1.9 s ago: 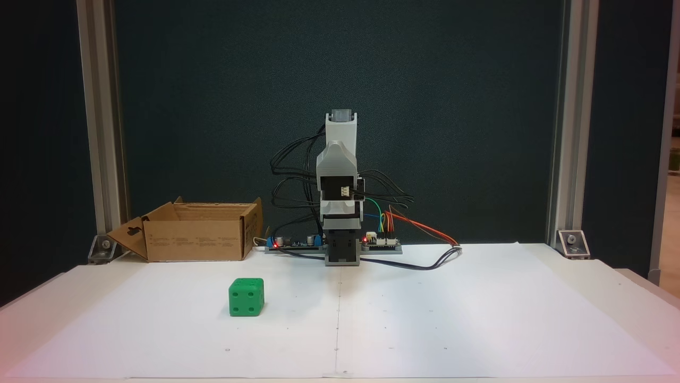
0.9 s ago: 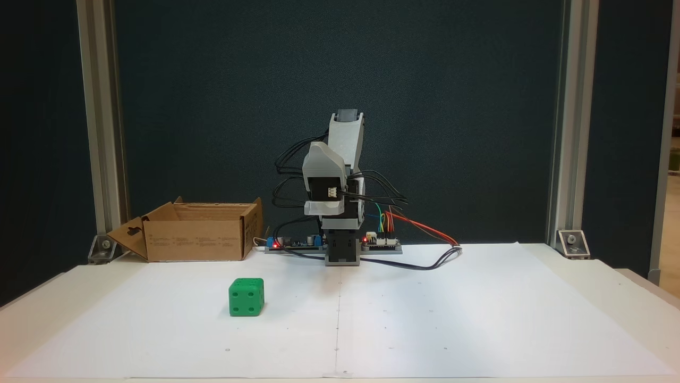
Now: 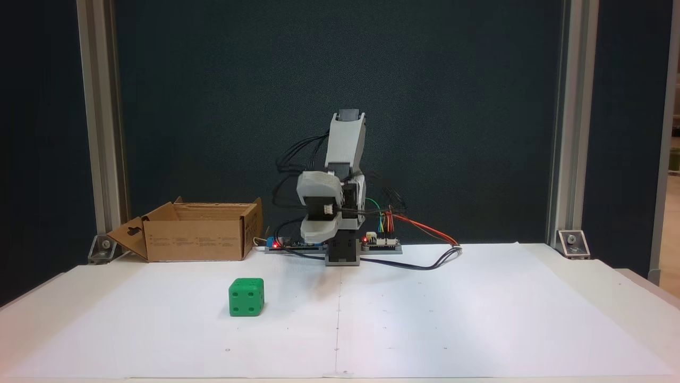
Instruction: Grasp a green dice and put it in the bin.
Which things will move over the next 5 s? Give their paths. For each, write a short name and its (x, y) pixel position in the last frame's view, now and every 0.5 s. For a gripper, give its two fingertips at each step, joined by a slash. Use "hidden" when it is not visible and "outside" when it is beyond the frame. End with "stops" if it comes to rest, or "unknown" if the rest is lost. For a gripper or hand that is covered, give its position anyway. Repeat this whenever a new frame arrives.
gripper: (315, 166)/(317, 212) (289, 161)/(298, 204) (261, 191)/(283, 209) (252, 205)/(271, 204) (232, 231)/(249, 226) (233, 247)/(249, 239) (238, 264)/(252, 252) (235, 288)/(249, 272) (236, 306)/(249, 287) (237, 316)/(253, 296) (236, 326)/(252, 304)

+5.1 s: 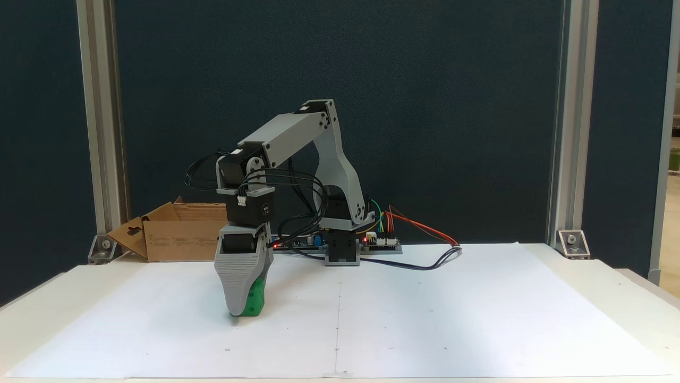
green dice: (246, 297) (246, 297) (247, 296) (249, 289) (251, 282) hidden hidden hidden hidden hidden hidden
gripper: (235, 327)/(251, 305) (237, 330)/(252, 309) (233, 330)/(249, 311) (233, 330)/(247, 312) (236, 325)/(245, 316) (238, 199)/(247, 203) (182, 174)/(201, 180) (183, 207)/(202, 211) (118, 146)/(149, 171) (231, 127)/(253, 165) (361, 133)/(360, 179)

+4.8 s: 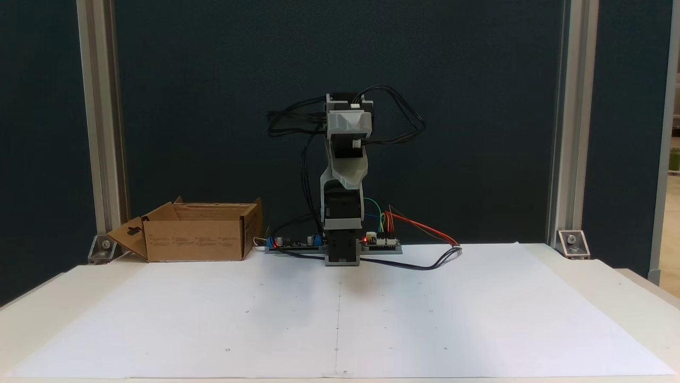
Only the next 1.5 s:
gripper: (359, 125)/(358, 168) (321, 176)/(325, 219) (320, 165)/(321, 210) (332, 134)/(332, 177)

